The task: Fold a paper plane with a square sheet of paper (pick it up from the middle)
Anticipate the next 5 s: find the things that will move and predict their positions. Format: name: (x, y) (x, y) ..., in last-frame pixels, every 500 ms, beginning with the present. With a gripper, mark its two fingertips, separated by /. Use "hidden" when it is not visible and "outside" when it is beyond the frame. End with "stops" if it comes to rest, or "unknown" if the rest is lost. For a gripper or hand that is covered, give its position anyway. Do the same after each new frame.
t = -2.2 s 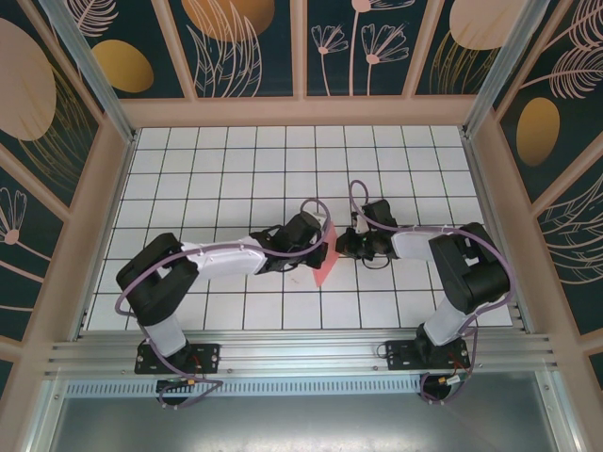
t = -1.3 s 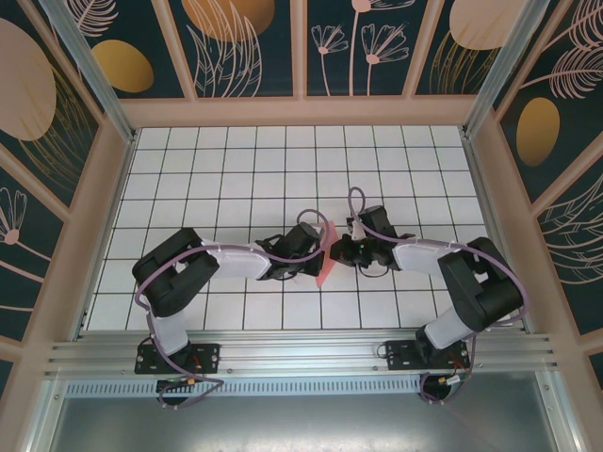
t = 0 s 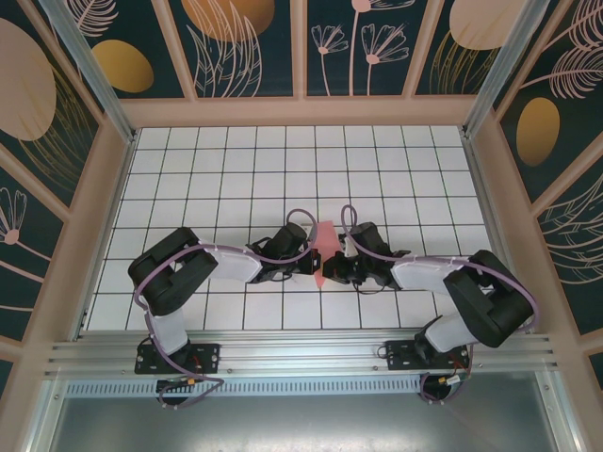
robot's left gripper: (318, 262)/(319, 262) (318, 262)/(319, 262) (318, 262)/(319, 262) (315, 255)/(317, 255) (313, 255)/(313, 255) (311, 259)/(311, 259) (311, 259)/(312, 259) (309, 258)/(311, 258) (311, 255)/(322, 258) (317, 266)/(329, 271) (320, 263)/(325, 265)
robot's right gripper: (322, 273)/(323, 273) (319, 282)/(320, 282) (319, 284)/(319, 284) (340, 249)/(346, 253) (337, 251)/(345, 255) (334, 251)/(341, 255) (330, 249)/(336, 254) (330, 251)/(331, 252) (329, 248)/(329, 248) stops

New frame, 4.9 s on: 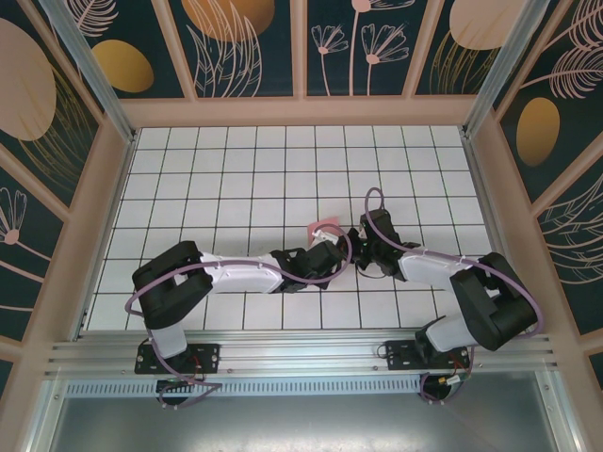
pink folded paper sheet: (324, 246) (322, 247) (315, 250) (311, 251) (307, 252) (303, 254) stops
robot's left gripper: (319, 263)/(326, 266) (322, 263)/(322, 264) (309, 269)/(310, 269) (304, 269)/(305, 269) (298, 273)/(299, 272) (293, 271)/(294, 271) stops
robot's right gripper: (333, 247)/(333, 247) (332, 245)/(335, 248) (343, 237)/(349, 241) (333, 253)/(336, 254) (316, 254)/(316, 254) (314, 257)/(314, 257) (314, 256)/(314, 256) (314, 252)/(314, 252) stops

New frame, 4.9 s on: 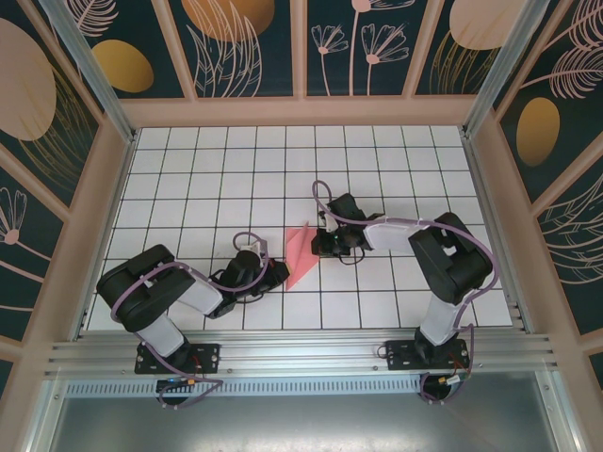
robot's right gripper: (313, 251)/(314, 251) (306, 253)/(306, 253) (308, 258)/(308, 258) (308, 257)/(308, 257) (298, 249)/(298, 249) stops

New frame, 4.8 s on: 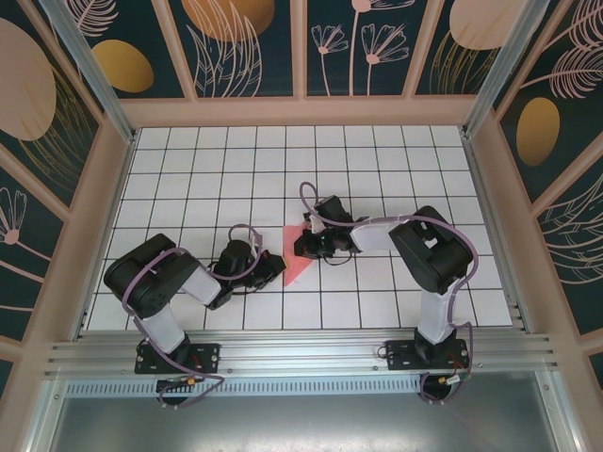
robot's left gripper: (287, 266)/(287, 265) (288, 265)/(288, 265) (289, 265)/(289, 265) (289, 265)/(289, 265) (289, 265)/(289, 265) (289, 265)/(289, 265) (289, 265)/(289, 265) (289, 265)/(289, 265) (288, 264)/(290, 263) (275, 254)/(279, 252) (293, 249)/(294, 249)
robot's right gripper: (295, 253)/(295, 253) (299, 245)/(300, 245) (300, 243)/(301, 243) (305, 237)/(305, 237) (305, 230)/(306, 230) (311, 228)/(311, 228) (312, 219)/(313, 219) (301, 245)/(301, 245) stops

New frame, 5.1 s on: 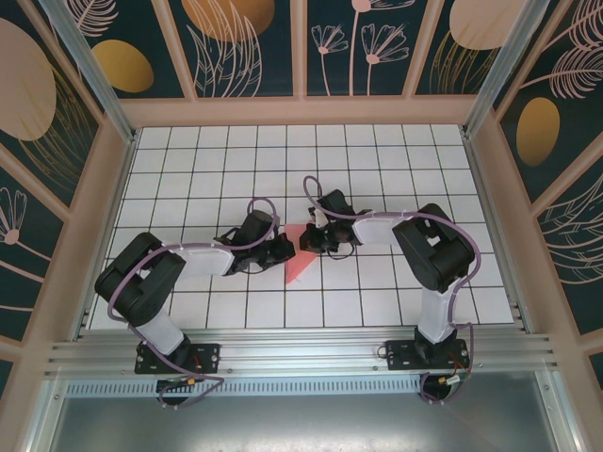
robot's left gripper: (293, 252)/(294, 252) (290, 258)/(290, 258) (290, 258)/(291, 257) (290, 258)/(290, 258) (292, 240)/(293, 239) (290, 250)/(291, 250) stops
robot's right gripper: (301, 248)/(301, 248) (301, 248)/(301, 248) (298, 240)/(298, 240) (298, 252)/(298, 252) (298, 252)/(298, 252) (298, 251)/(298, 252) (294, 249)/(294, 249) (299, 259)/(299, 259) (294, 259)/(294, 259) stops

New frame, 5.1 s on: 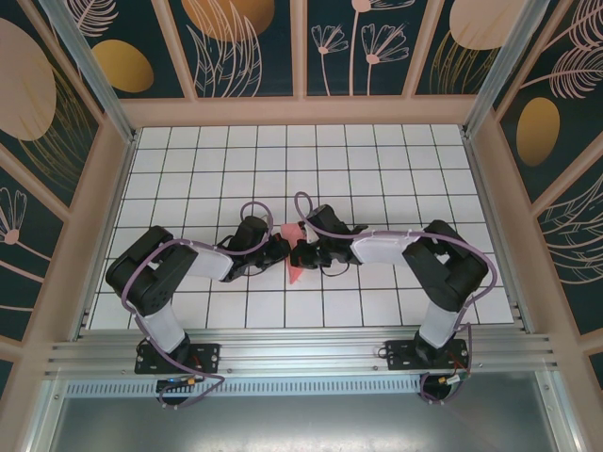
robot's right gripper: (291, 263)/(292, 263) (295, 269)/(295, 269) (297, 274)/(297, 274) (293, 271)/(293, 271) (289, 274)/(290, 274) (288, 273)/(289, 273) (286, 278)/(286, 278) (284, 278)/(284, 279) (287, 273)/(289, 274) (315, 246)/(324, 250) (315, 250)/(323, 253)

